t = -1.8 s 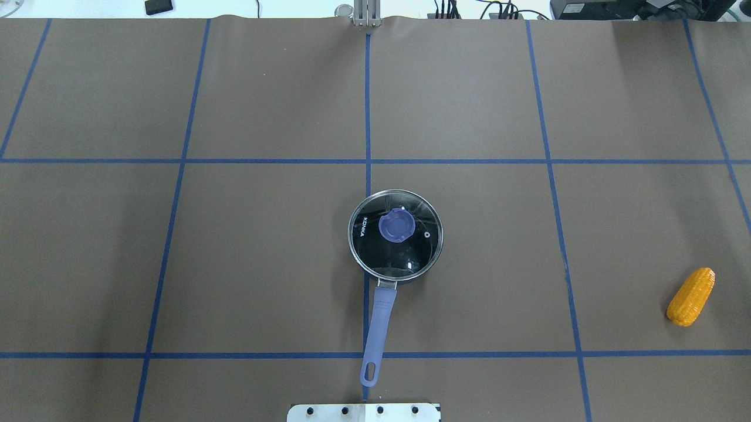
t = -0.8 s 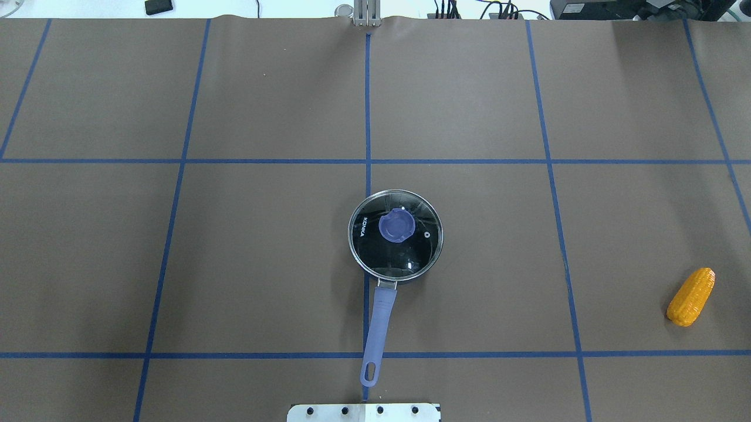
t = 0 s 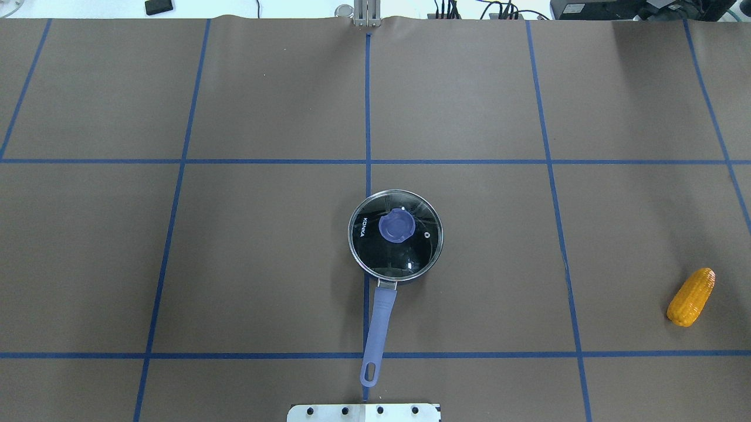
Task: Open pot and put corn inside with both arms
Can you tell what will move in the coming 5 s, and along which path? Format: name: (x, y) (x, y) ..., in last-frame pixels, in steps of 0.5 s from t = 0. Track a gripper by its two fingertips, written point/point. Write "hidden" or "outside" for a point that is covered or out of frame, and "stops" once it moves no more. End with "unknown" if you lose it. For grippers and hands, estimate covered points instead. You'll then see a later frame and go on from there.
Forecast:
glass lid with blue knob: (395, 233) (395, 233) (395, 233) (395, 233) (395, 233) (395, 233) (396, 233) (375, 234) (271, 235) (151, 239) (86, 239)
robot's left gripper: outside (110, 112)/(148, 119) (259, 156)/(308, 160) (355, 191)/(407, 191) (372, 211)/(422, 210) (377, 224)/(424, 224) (381, 228)/(415, 228) (365, 227)/(402, 229) (247, 221)/(282, 232) (137, 223)/(165, 241) (36, 225)/(59, 247)
robot's right gripper: outside (737, 130)/outside stops

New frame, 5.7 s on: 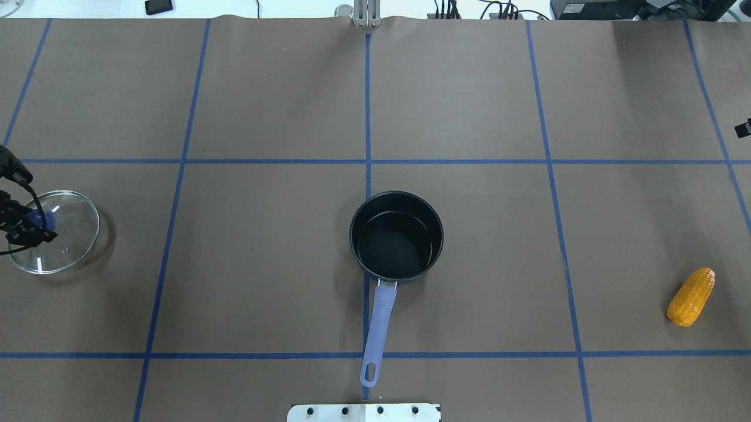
robot's left gripper: (35, 216)/(53, 237) (45, 207)/(64, 228) outside/(24, 199) outside outside outside stops
robot's right gripper: (736, 131)/outside (735, 130)/outside (734, 129)/outside (727, 118)/outside (701, 127)/(745, 122) (700, 194)/(746, 196) (712, 237)/outside (678, 263)/(724, 274) (666, 283)/(711, 294) (666, 290)/(705, 298) (662, 288)/(680, 292)

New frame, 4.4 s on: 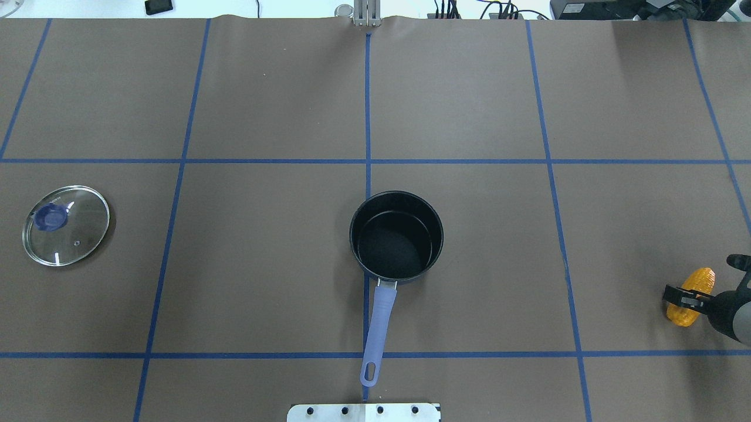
yellow corn cob: (690, 297) (679, 291) (623, 269) (528, 235) (459, 238) (390, 242) stops
robot's right gripper: (666, 289)/(706, 299) (665, 289)/(683, 293) (607, 268)/(624, 271) (509, 233)/(524, 235) (406, 200)/(423, 203) (370, 204)/(404, 210) (377, 189)/(421, 196) (471, 120)/(517, 123) (617, 83)/(664, 78) outside outside

